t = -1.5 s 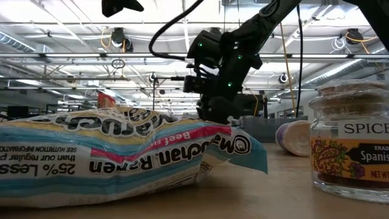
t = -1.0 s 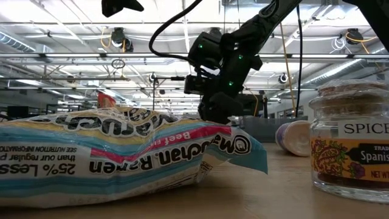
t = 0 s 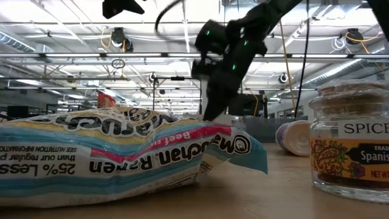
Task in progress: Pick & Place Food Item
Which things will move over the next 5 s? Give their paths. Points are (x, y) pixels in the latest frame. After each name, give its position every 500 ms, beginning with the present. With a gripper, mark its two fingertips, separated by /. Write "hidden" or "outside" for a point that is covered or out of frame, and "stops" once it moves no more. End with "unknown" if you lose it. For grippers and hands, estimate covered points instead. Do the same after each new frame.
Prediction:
gray plastic spoon: (205, 120) (207, 80) (208, 40) (209, 32) (209, 33) (210, 32) (211, 26) (214, 24) (214, 26) stops
robot's left gripper: (144, 14)/(147, 1) (146, 23)/(151, 12) (177, 21)/(183, 9) (186, 21)/(192, 10) (183, 25)/(189, 16) (185, 21)/(186, 21) (188, 18)/(188, 18) (187, 17)/(187, 16) (184, 24)/(184, 23) stops
robot's right gripper: (205, 125)/(205, 125) (212, 51)/(212, 51) (209, 35)/(209, 35) (209, 34)/(209, 35) (208, 34)/(209, 35) (208, 33)/(208, 34) (203, 25)/(206, 30) (204, 27)/(210, 31) (209, 31)/(214, 33) (212, 35)/(215, 36) (213, 35)/(214, 35)

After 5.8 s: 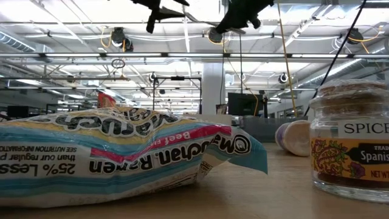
gray plastic spoon: (215, 25) (243, 51) (264, 77) (269, 98) (268, 102) (264, 94) (243, 60) (230, 57) (225, 56) (223, 53) (221, 51)
robot's left gripper: (185, 13)/(188, 2) outside (164, 7)/outside (161, 12)/(164, 4) (167, 23)/(171, 15) (174, 21)/(177, 12) (193, 39)/(195, 30) (201, 42)/(203, 33) (202, 42)/(204, 34) (201, 44)/(202, 42) (203, 41)/(203, 41)
robot's right gripper: (219, 33)/(219, 33) (247, 52)/(248, 53) (264, 79)/(265, 79) (276, 100)/(277, 100) (278, 112)/(279, 112) (276, 111)/(277, 111) (244, 62)/(245, 63) (231, 61)/(232, 62) (225, 59)/(225, 60) (224, 59)/(225, 60) (221, 48)/(227, 52)

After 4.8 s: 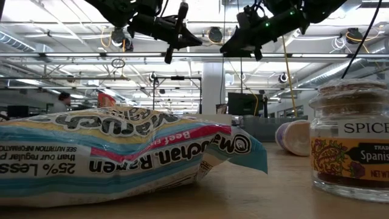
gray plastic spoon: (220, 49) (222, 54) (218, 50) (218, 47) (221, 45) (224, 42) (224, 40) (225, 38) (244, 58) (258, 78) (266, 101)
robot's left gripper: (202, 41)/(202, 41) (200, 43)/(200, 43) (196, 41)/(196, 41) (195, 40)/(195, 40) (197, 38)/(197, 37) (198, 37)/(198, 37) (198, 37)/(198, 36) (196, 34)/(199, 27) (195, 29)/(197, 18) (197, 26)/(199, 14) (197, 27)/(199, 16)
robot's right gripper: (220, 52)/(224, 56) (222, 38)/(228, 39) (212, 44)/(217, 41) (216, 44)/(221, 41) (218, 47)/(223, 44) (221, 48)/(223, 46) (221, 47)/(222, 47) (222, 41)/(223, 40) (245, 56)/(245, 56) (260, 87)/(260, 87) (268, 109)/(268, 109)

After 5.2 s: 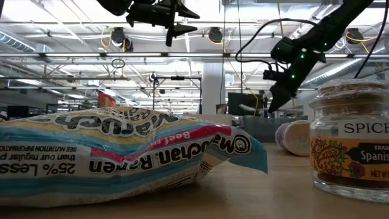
gray plastic spoon: (269, 109) (270, 116) (272, 123) (272, 127) hidden hidden hidden hidden hidden hidden hidden
robot's left gripper: (197, 28)/(199, 17) (196, 30)/(199, 19) (196, 30)/(199, 19) (196, 32)/(199, 20) (197, 32)/(200, 20) (197, 32)/(200, 21) (195, 28)/(198, 17) (171, 5)/outside (155, 18)/(154, 3) (139, 36)/(137, 19) (155, 40)/(156, 24)
robot's right gripper: (269, 112)/(269, 112) (269, 119)/(269, 118) (270, 129)/(270, 129) (271, 136)/(271, 136) (268, 136)/(269, 135) (265, 130)/(267, 128) (257, 98)/(260, 97) (252, 44)/(255, 49) (227, 37)/(231, 45) (198, 35)/(201, 46) (194, 17)/(195, 29)

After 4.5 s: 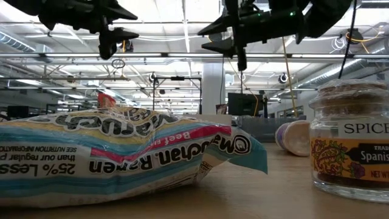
robot's left gripper: (139, 36)/(137, 19) (155, 40)/(156, 24) outside outside (171, 9)/outside (122, 50)/(123, 36) (97, 81)/(98, 71) (73, 126)/(89, 112) (91, 137)/(107, 123) (100, 148)/(116, 133) (107, 148)/(120, 136)
robot's right gripper: (198, 35)/(201, 46) (194, 17)/(195, 29) outside outside outside (200, 32)/(200, 40) (179, 74)/(180, 80) (176, 74)/(179, 81) (175, 72)/(178, 80) stops

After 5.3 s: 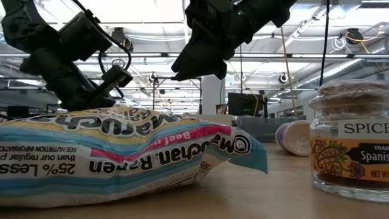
teal plastic utensil: hidden hidden (200, 79) (204, 34) (199, 33) (199, 35) (199, 34) (198, 35) stops
robot's left gripper: (118, 142)/(119, 141) (125, 133)/(126, 132) (161, 73)/(161, 73) (170, 28)/(171, 28) (169, 30)/(169, 30) (168, 30)/(168, 30) (170, 28)/(170, 28) (170, 29)/(170, 29) (165, 33)/(165, 33) (168, 31)/(168, 31) (167, 31)/(167, 31)
robot's right gripper: (173, 70)/(177, 78) (174, 70)/(177, 78) (205, 23)/(206, 32) (216, 5)/(218, 11) (204, 27)/(207, 27) (204, 35)/(207, 34) (204, 43)/(207, 42) (203, 46)/(206, 45) stops

